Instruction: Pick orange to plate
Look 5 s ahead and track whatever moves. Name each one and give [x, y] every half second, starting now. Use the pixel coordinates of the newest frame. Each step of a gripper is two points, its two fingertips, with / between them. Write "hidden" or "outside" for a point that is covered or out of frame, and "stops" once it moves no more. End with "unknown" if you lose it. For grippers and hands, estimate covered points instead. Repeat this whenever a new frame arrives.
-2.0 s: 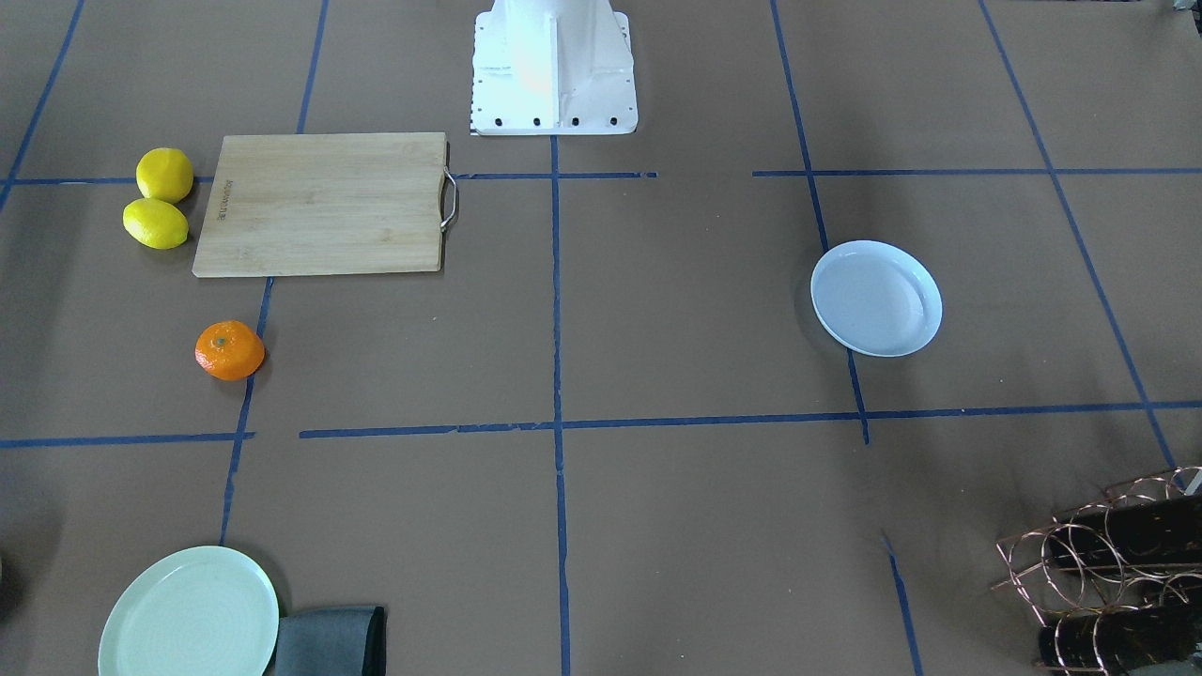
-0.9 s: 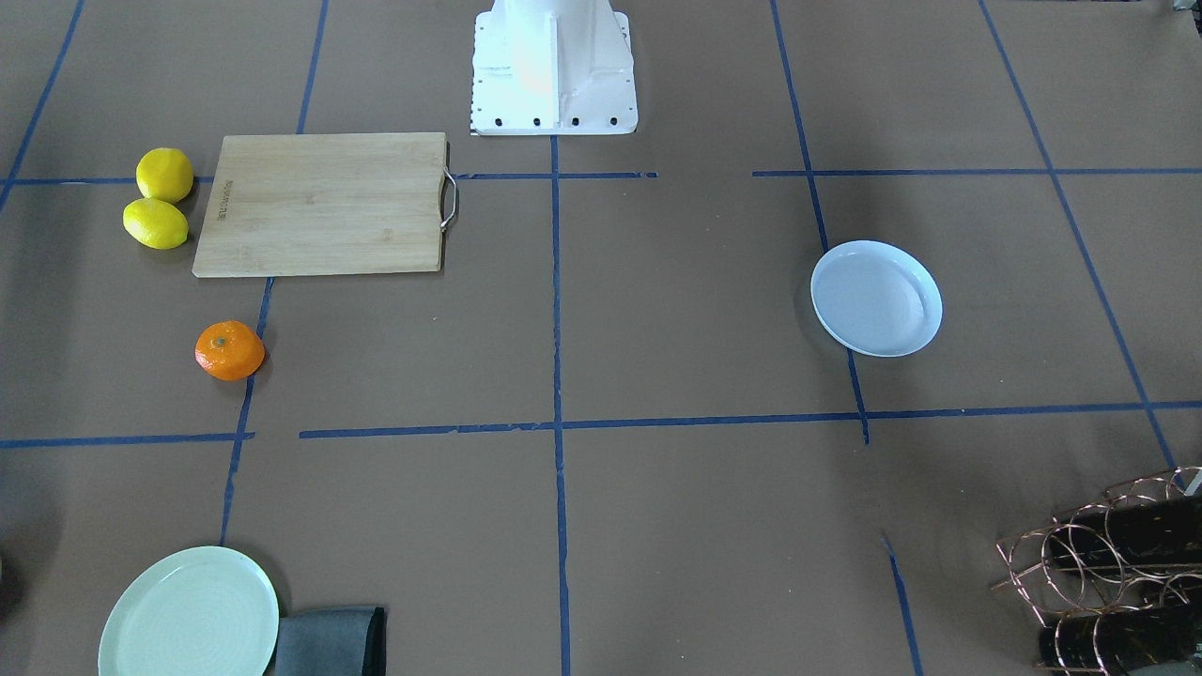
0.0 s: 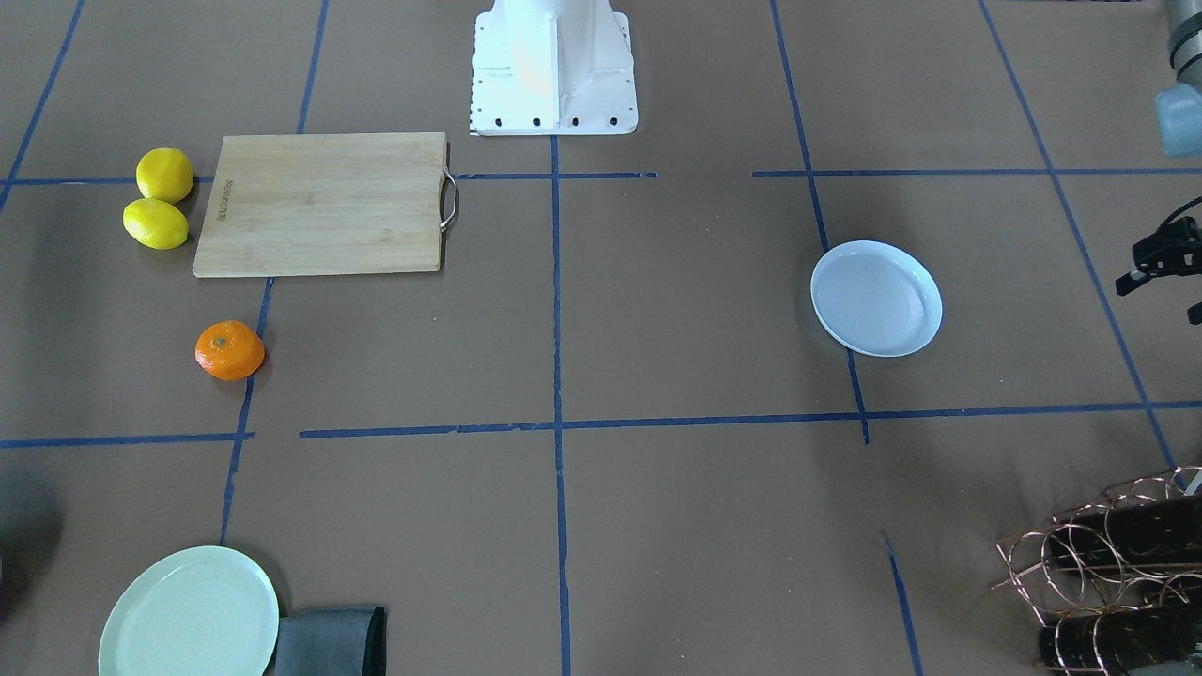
pale blue plate: [875, 299] [875, 299] [875, 299] [874, 298] [873, 296] [843, 299] [753, 313] [663, 326] [607, 331] [551, 336] [549, 338]
robot's left gripper: [1168, 323]/[1103, 296] [1047, 330]/[987, 317] [971, 323]/[918, 316] [947, 313]/[901, 308] [932, 311]/[910, 308] [924, 279]/[922, 278] [892, 289]/[891, 288] [722, 312]/[720, 312] [634, 318]/[633, 319] [602, 316]/[600, 317] [630, 318]/[610, 324]
robot's right gripper: outside outside outside outside outside outside [24, 347]/outside [124, 357]/[46, 364] [171, 353]/[94, 358] [182, 351]/[105, 356] [204, 353]/[127, 357]

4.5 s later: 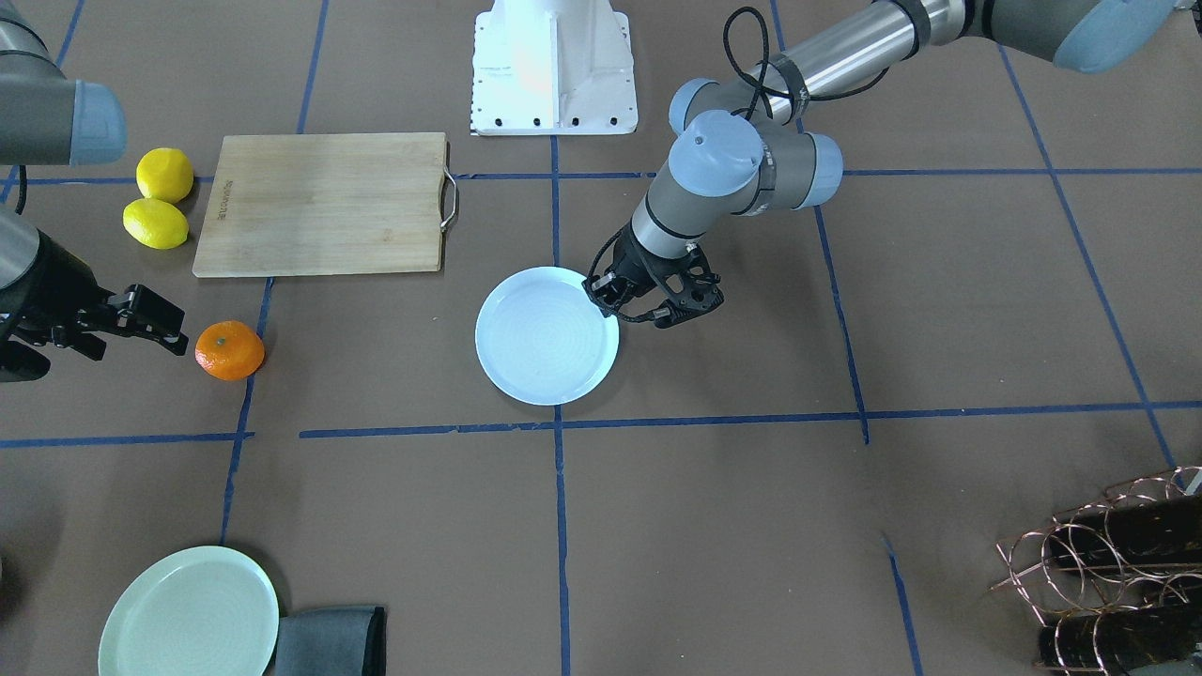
orange: [229, 349] [229, 349] [229, 349] [229, 349] [229, 349] [230, 349] [286, 341] [342, 334] [401, 327] [494, 327] [532, 328]
robot's left gripper: [602, 316]/[600, 316] [634, 318]/[610, 325] [686, 320]/[629, 332] [718, 322]/[658, 334] [728, 318]/[668, 329] [733, 317]/[673, 328] [754, 325]/[692, 335] [844, 321]/[771, 316] [948, 319]/[869, 304] [1016, 315]/[936, 301] [1080, 320]/[997, 308]
robot's right gripper: [183, 351]/[106, 357] [208, 353]/[131, 358] [249, 353]/[174, 356] [263, 350]/[190, 353] [258, 353]/[185, 355] [262, 356]/[192, 358] [269, 349]/[211, 353] [320, 336]/[261, 343] [434, 326]/[377, 331] [537, 329]/[482, 334] [573, 329]/[520, 334]

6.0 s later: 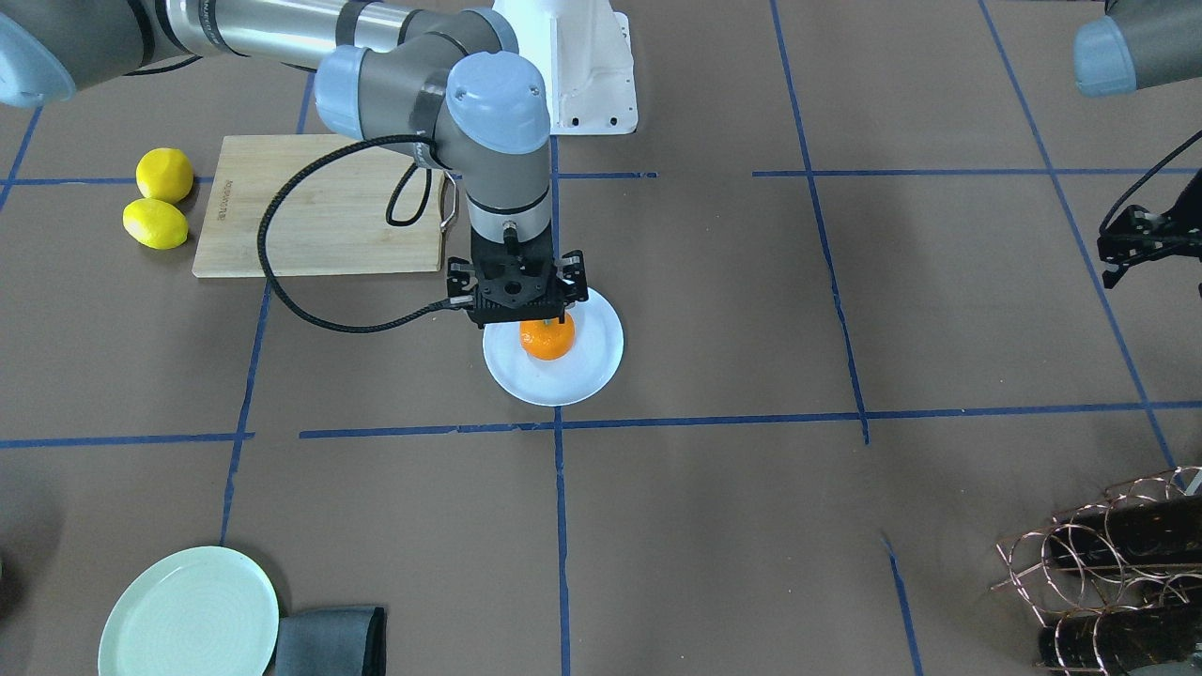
robot's left gripper: outside/[1122, 284] outside outside outside outside outside outside stops
robot's right gripper: [528, 314]/[451, 320] [296, 304]/[204, 321] [63, 311]/outside outside outside outside outside outside stops

